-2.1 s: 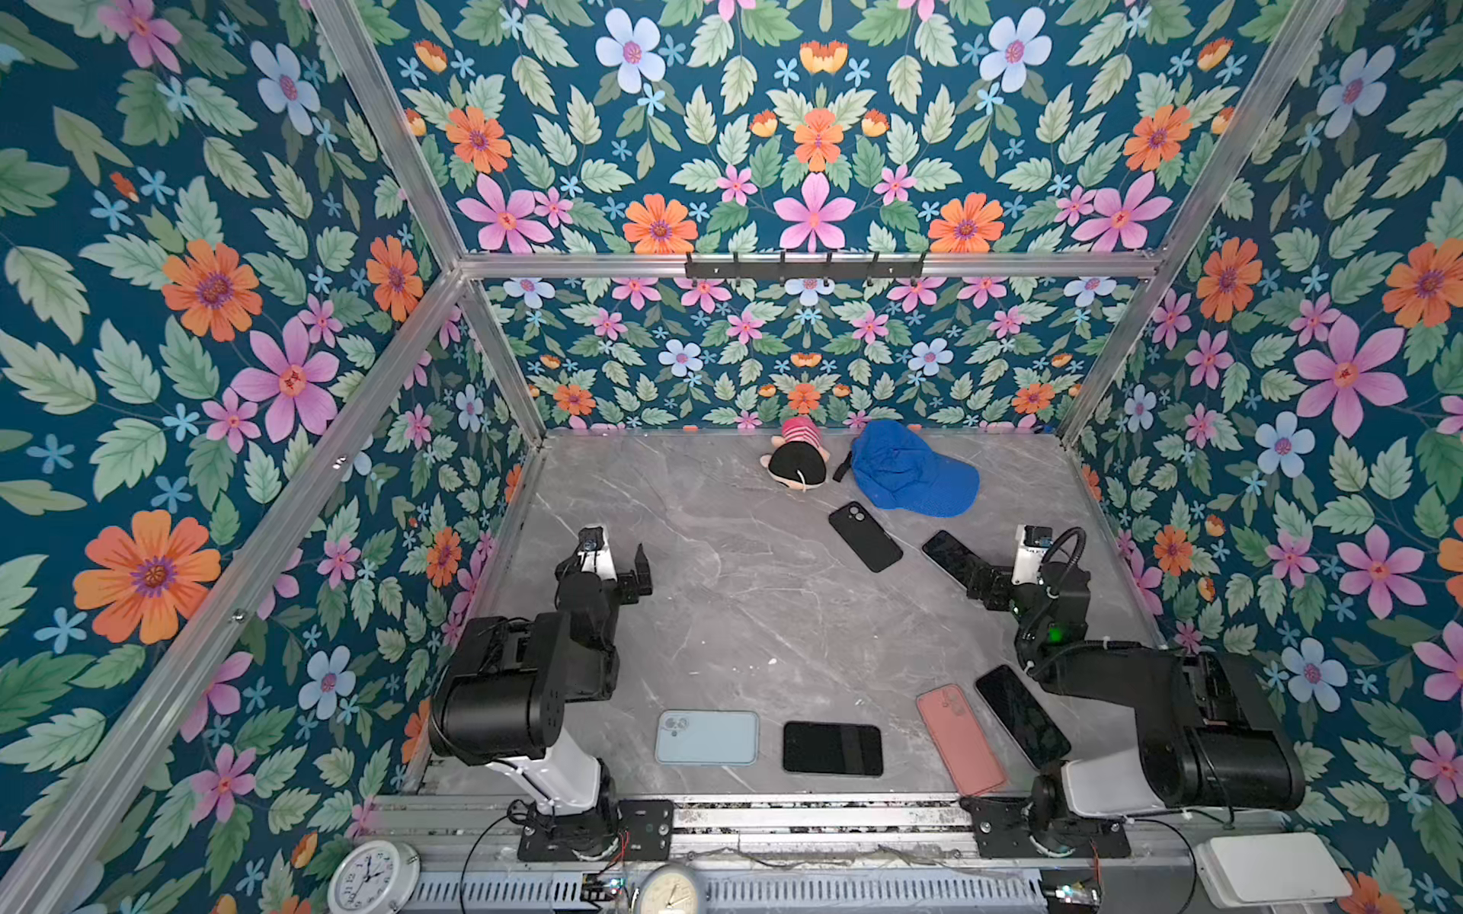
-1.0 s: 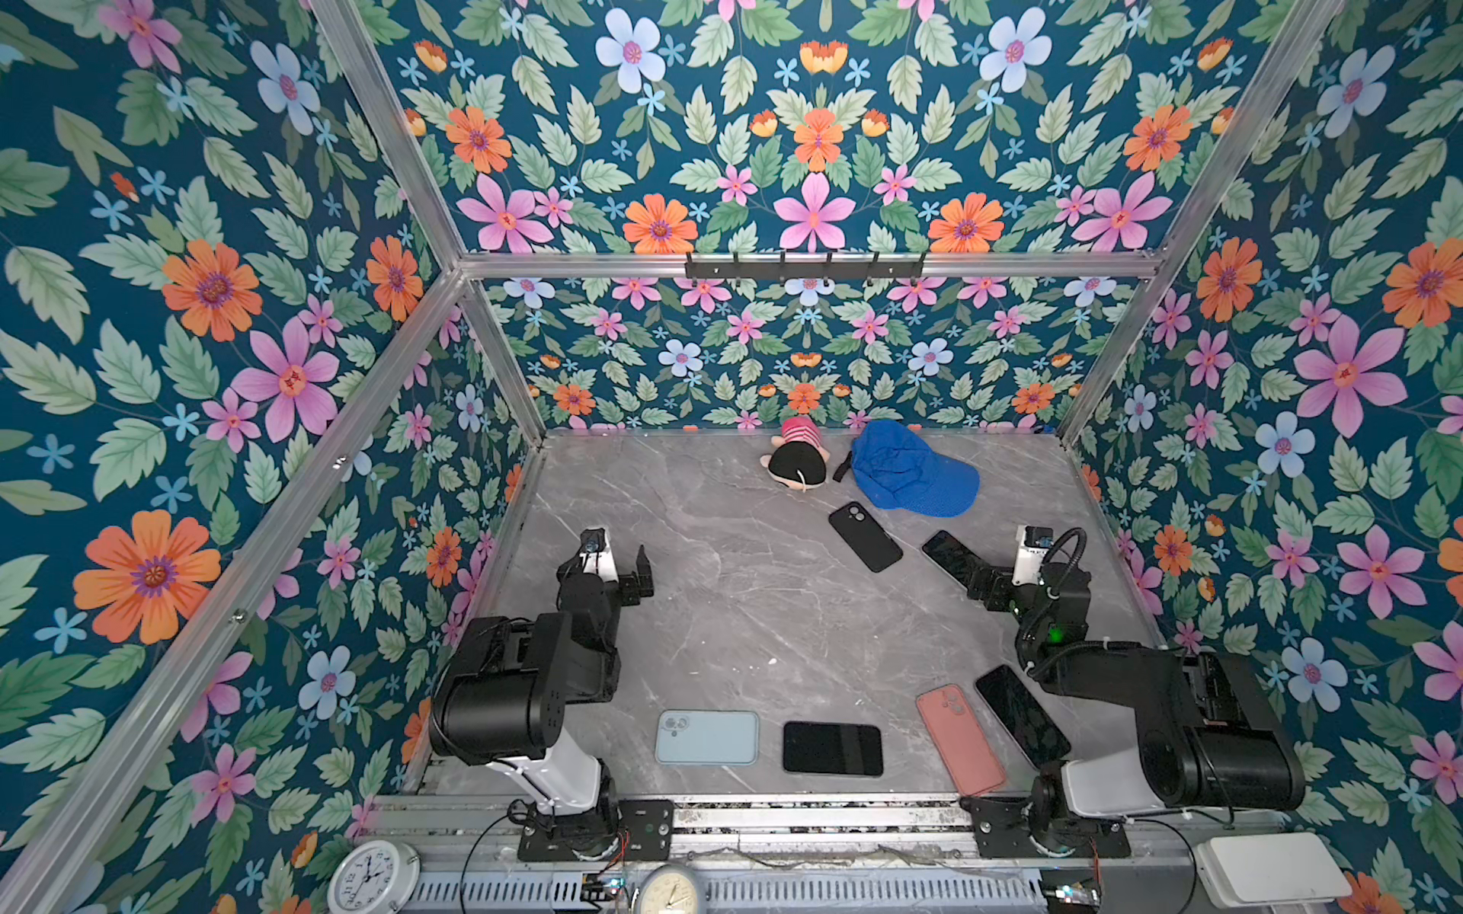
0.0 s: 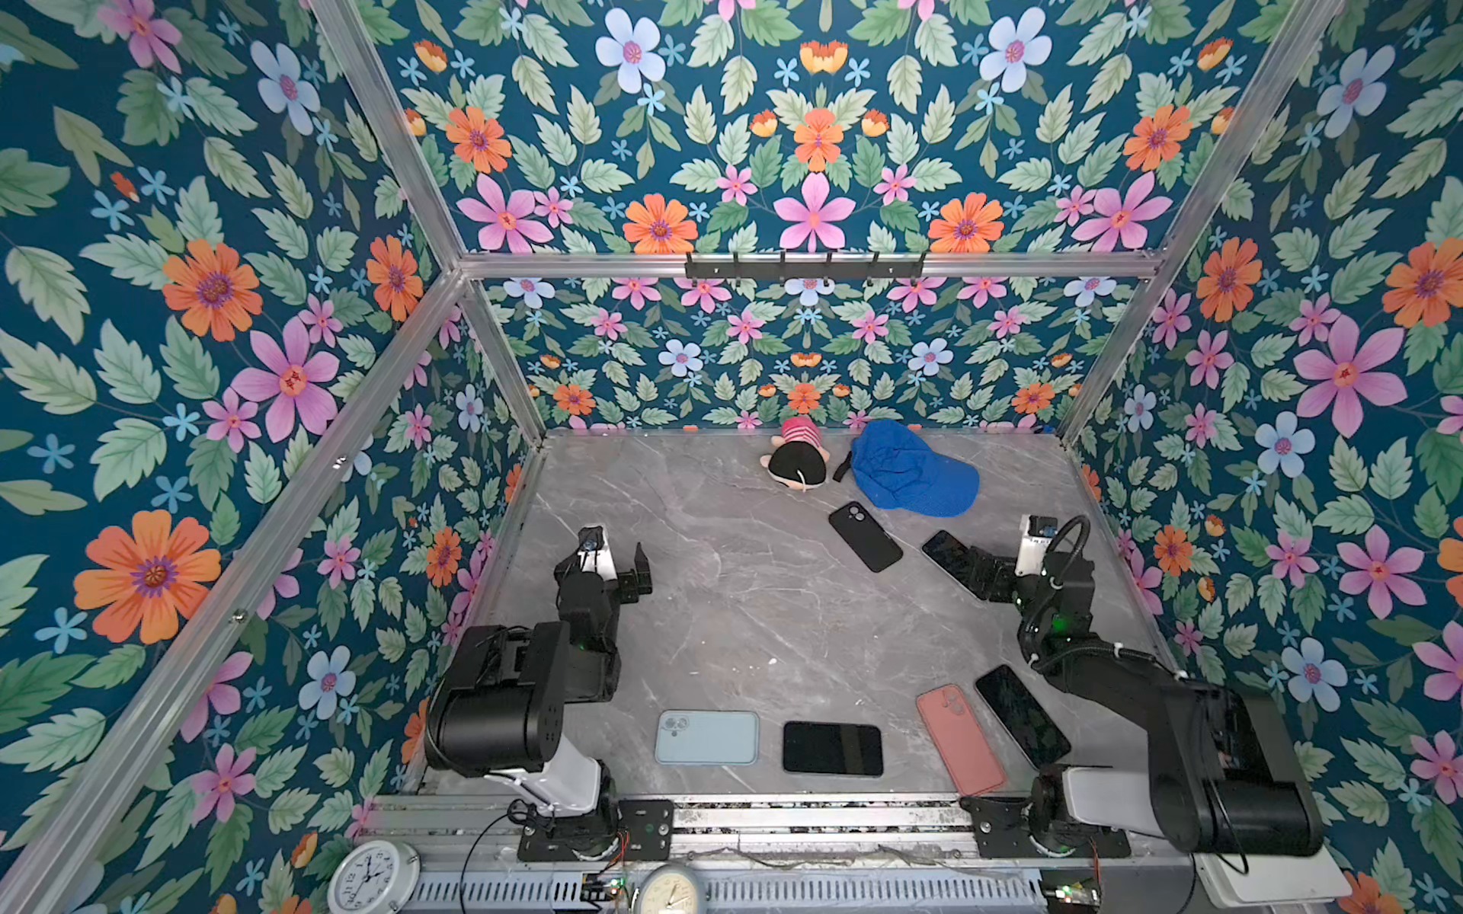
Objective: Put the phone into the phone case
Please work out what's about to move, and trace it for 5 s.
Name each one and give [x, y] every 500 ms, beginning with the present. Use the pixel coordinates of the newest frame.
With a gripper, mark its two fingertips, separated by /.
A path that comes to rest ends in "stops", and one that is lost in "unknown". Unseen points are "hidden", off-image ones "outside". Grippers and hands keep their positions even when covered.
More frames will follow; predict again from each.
black phone case: [864, 537] [864, 537] [864, 537] [864, 537] [864, 537] [861, 538] [856, 551] [849, 589] stops
robot's left gripper: [577, 551]/[632, 545] [611, 524]/[666, 513] [686, 525]/[736, 517] [730, 527]/[775, 522] [740, 535]/[784, 529] [741, 544]/[785, 537] [743, 548]/[785, 540] [738, 563]/[781, 555] [748, 563]/[790, 556] [801, 547]/[843, 544] [806, 549]/[848, 546]
robot's right gripper: [974, 548]/[1026, 552] [942, 536]/[992, 546] [907, 536]/[947, 539] [888, 534]/[910, 534] [883, 532]/[899, 532] [880, 537]/[885, 537] [877, 549]/[877, 549] [868, 603]/[869, 603] [860, 594]/[884, 594] [928, 556]/[968, 563] [941, 551]/[988, 560]

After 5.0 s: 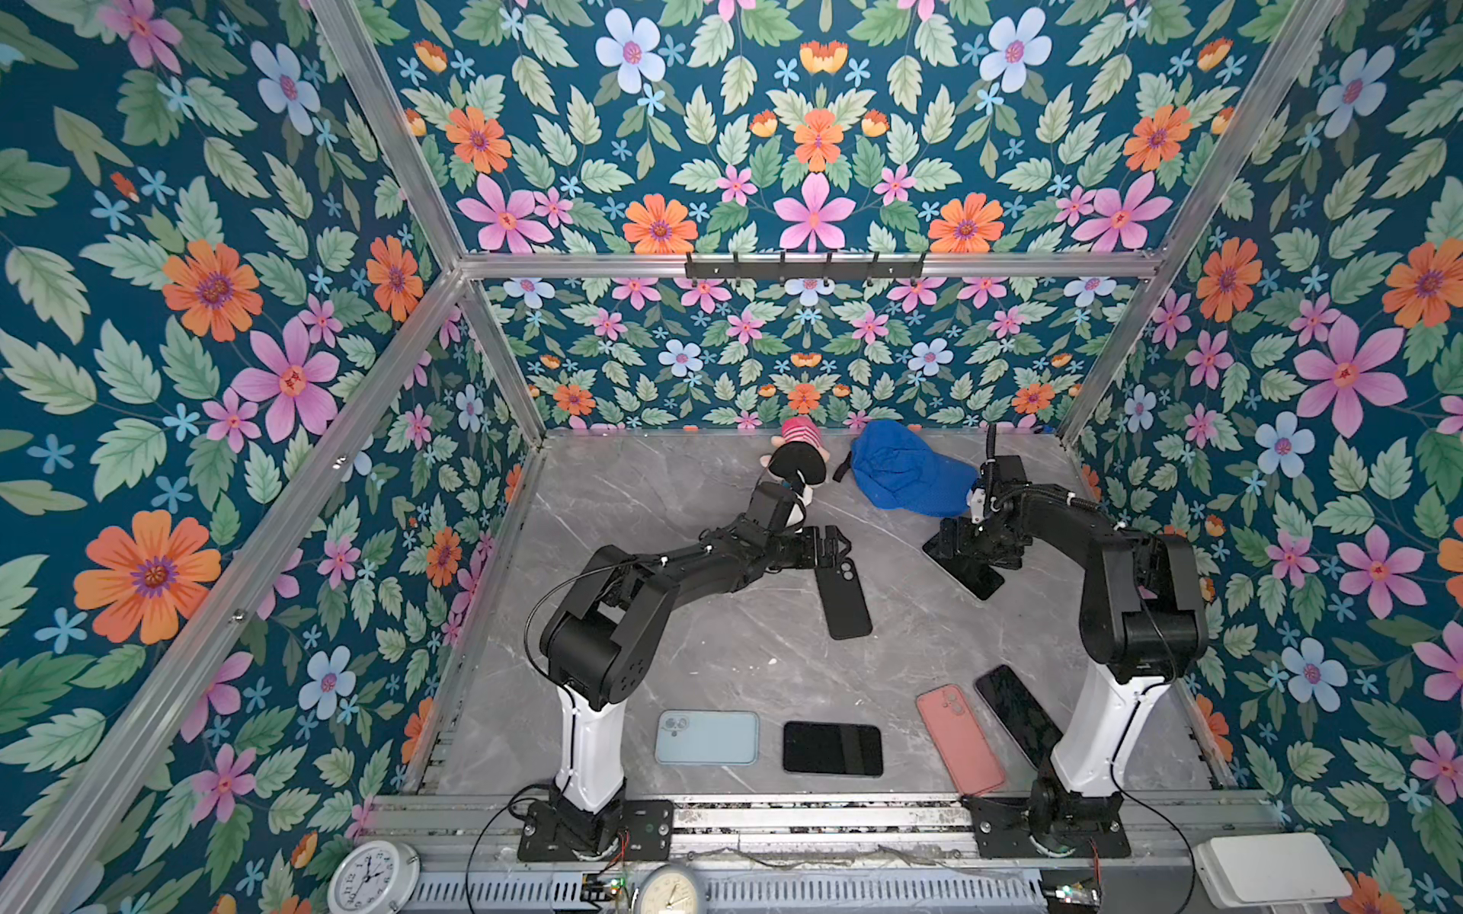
black smartphone: [962, 564] [956, 564] [951, 564] [951, 564] [949, 568] [935, 581] [906, 588] [893, 588] [884, 583] stops
robot's left gripper: [806, 548]/[849, 545] [811, 550]/[853, 548] [809, 556]/[851, 554] [808, 559]/[849, 556] [808, 559]/[850, 554] [817, 557]/[856, 551] [836, 550]/[866, 543] [852, 553]/[872, 543] stops
robot's right gripper: [940, 552]/[987, 561] [932, 560]/[978, 567] [931, 580]/[977, 582] [935, 579]/[971, 581] [933, 582]/[969, 585] [919, 596]/[954, 600] [892, 600]/[926, 602] [877, 599]/[909, 599] [870, 598]/[902, 598] stops

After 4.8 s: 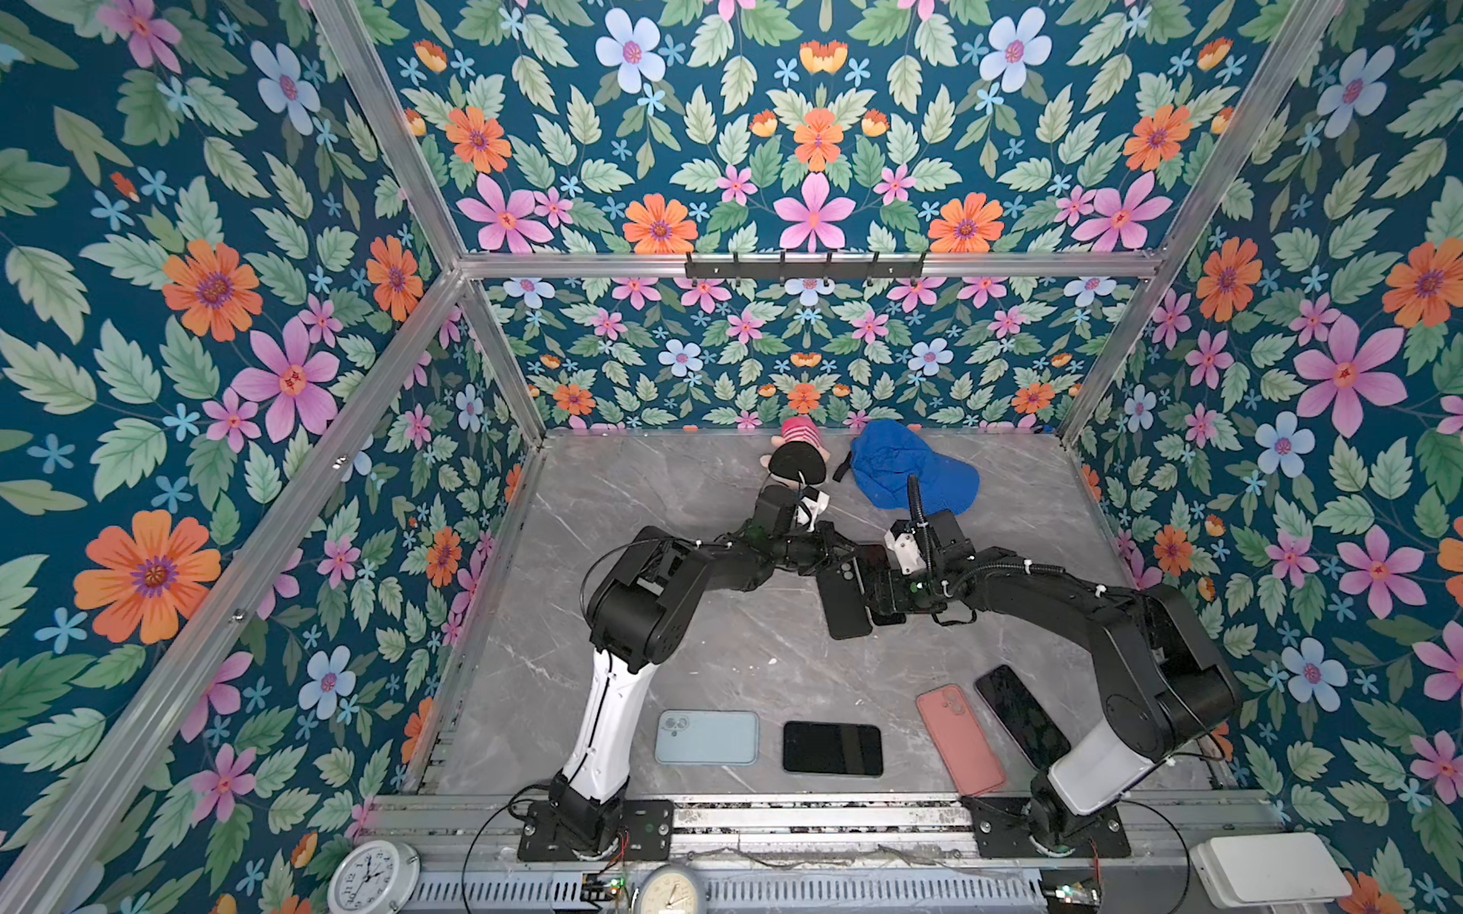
black smartphone: [878, 583] [878, 576] [878, 569] [878, 544] [875, 532] [875, 532] [875, 530] [875, 530] [878, 530] [878, 537] [892, 549]
robot's left gripper: [857, 550]/[859, 549] [853, 554]/[855, 553] [849, 537]/[850, 536] [844, 520]/[845, 518] [839, 508]/[839, 506] [838, 508]/[838, 506] [837, 509]/[837, 507] [837, 508]/[837, 506] [838, 508]/[838, 506] [835, 521]/[839, 509] [832, 532]/[844, 522]
robot's right gripper: [865, 599]/[897, 599] [865, 589]/[905, 585] [903, 577]/[926, 601] [910, 557]/[918, 584] [906, 552]/[908, 570] [902, 551]/[902, 561] [895, 548]/[895, 555] [894, 548]/[894, 552] [895, 547]/[895, 549] [897, 553]/[897, 555] [910, 561]/[911, 563]

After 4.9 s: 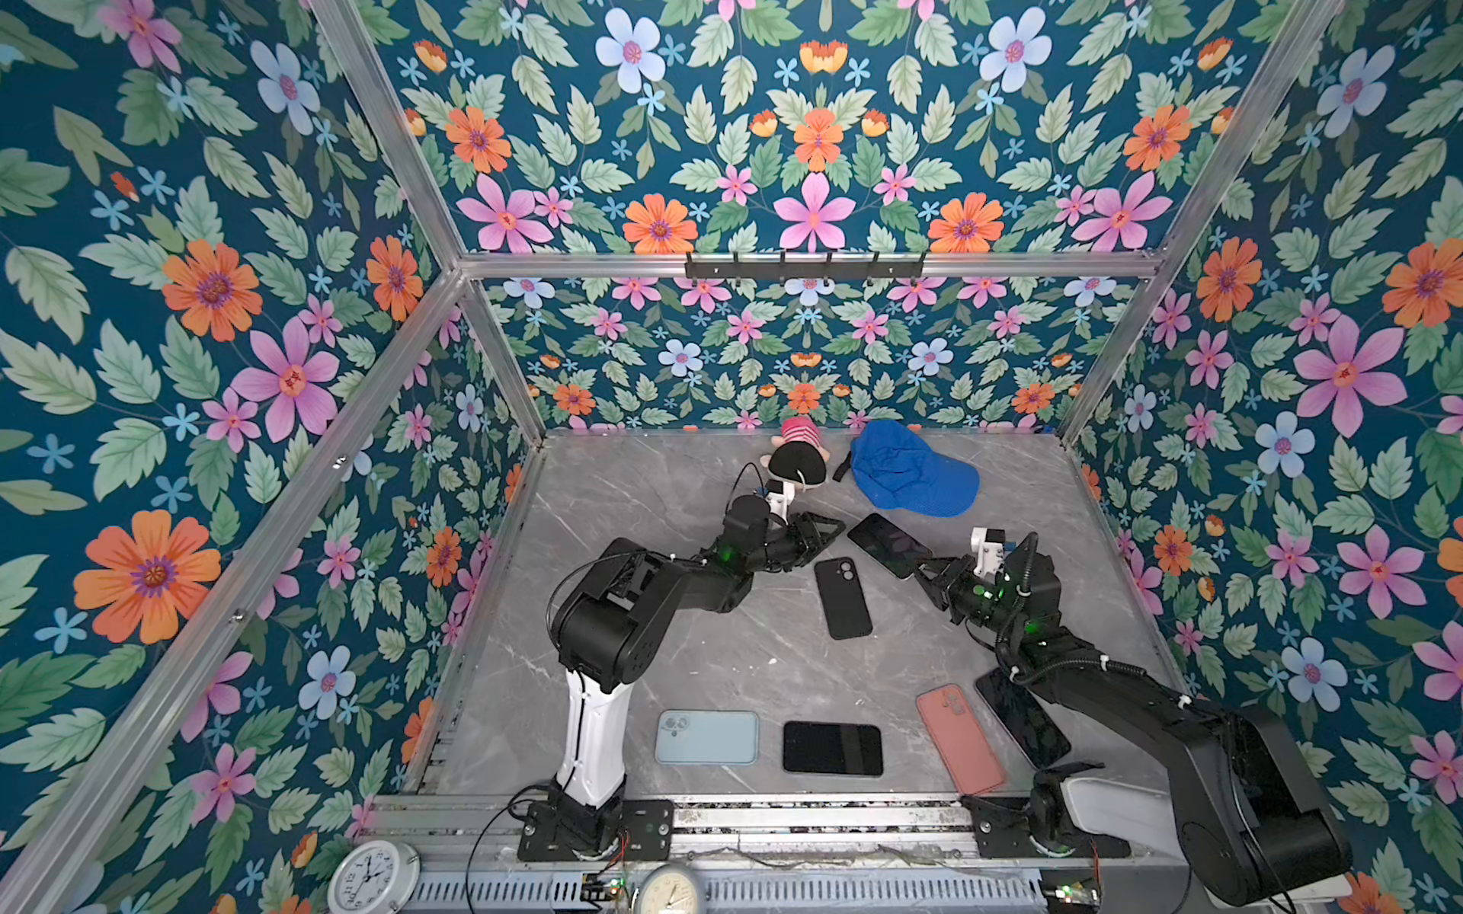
black phone case: [844, 596] [844, 596] [844, 596] [845, 595] [853, 589] [843, 592] [828, 598] [817, 601] stops
black smartphone: [889, 546] [905, 560] [909, 566] [911, 571] [906, 569] [885, 573] [859, 578] [837, 582] [829, 588] stops
robot's left gripper: [832, 533]/[842, 523] [818, 533]/[837, 533] [827, 548]/[846, 557] [827, 555]/[841, 563] [823, 563]/[825, 564] [806, 570]/[807, 570] [779, 587]/[780, 587] stops
robot's right gripper: [909, 560]/[909, 563] [924, 573]/[926, 576] [930, 582]/[931, 584] [929, 583]/[930, 586] [927, 582]/[928, 585] [910, 581]/[911, 583] [881, 579]/[882, 581] [865, 582]/[866, 584] [854, 592]/[855, 595] stops

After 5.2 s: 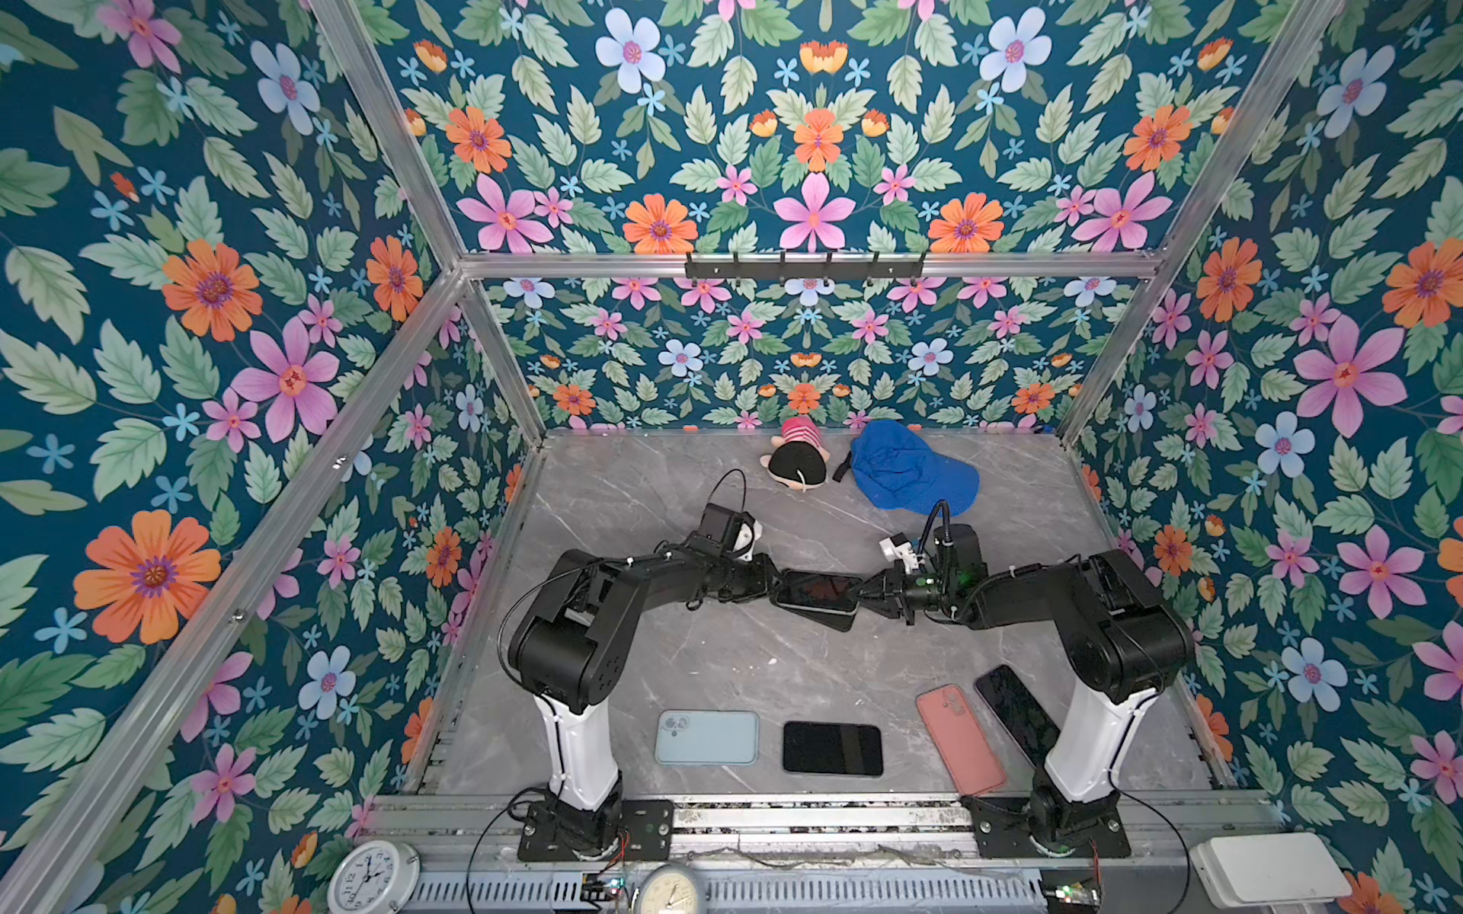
robot's right gripper: [848, 594]/[849, 596] [843, 594]/[844, 596] [843, 597]/[843, 599] [842, 600]/[843, 602] [842, 600]/[844, 602] [849, 596]/[859, 605] [855, 610]/[874, 618] [854, 610]/[866, 615] [850, 611]/[859, 614] stops

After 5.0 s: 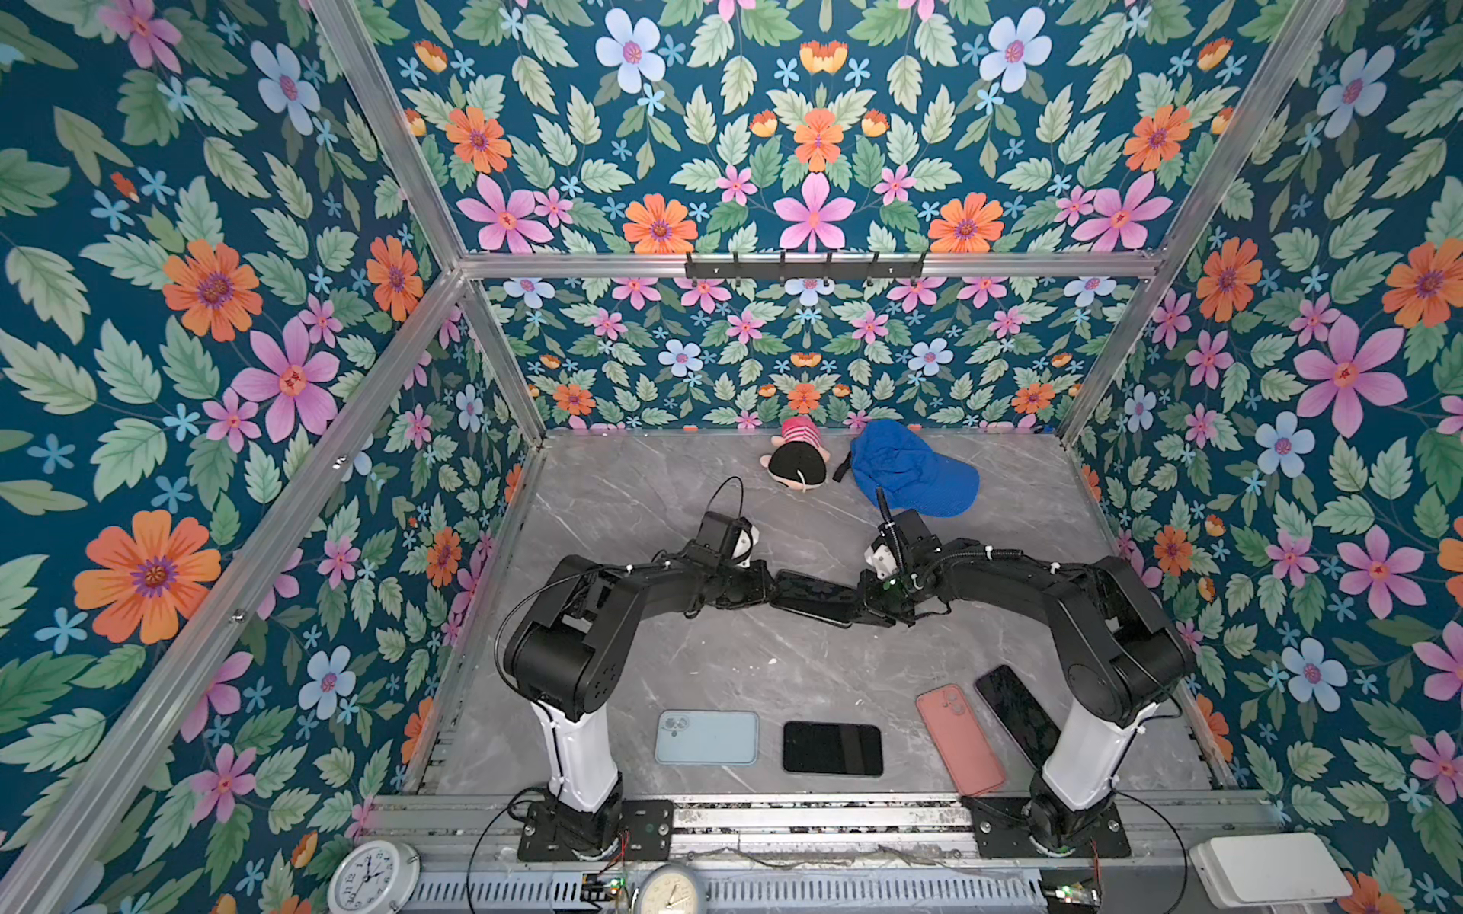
black phone case: [814, 601] [812, 601] [812, 606] [812, 607] [812, 608] [812, 610] [817, 608] [824, 602] [838, 595] stops
black smartphone: [814, 596] [812, 596] [812, 601] [812, 604] [812, 606] [812, 608] [817, 606] [824, 602] [838, 595] stops
robot's left gripper: [775, 593]/[783, 591] [774, 592]/[779, 591] [771, 597]/[782, 595] [773, 603]/[781, 601] [771, 600]/[780, 598] [759, 599]/[779, 594] [775, 624]/[796, 619] [791, 611]/[809, 607] [804, 587]/[821, 583] stops
robot's right gripper: [846, 617]/[850, 619] [845, 618]/[849, 619] [843, 620]/[852, 623] [844, 623]/[854, 626] [842, 628]/[848, 630] [844, 594]/[865, 599] [828, 591]/[848, 595] [834, 608]/[852, 611] [843, 586]/[864, 590] [842, 596]/[858, 599] [853, 591]/[872, 595]

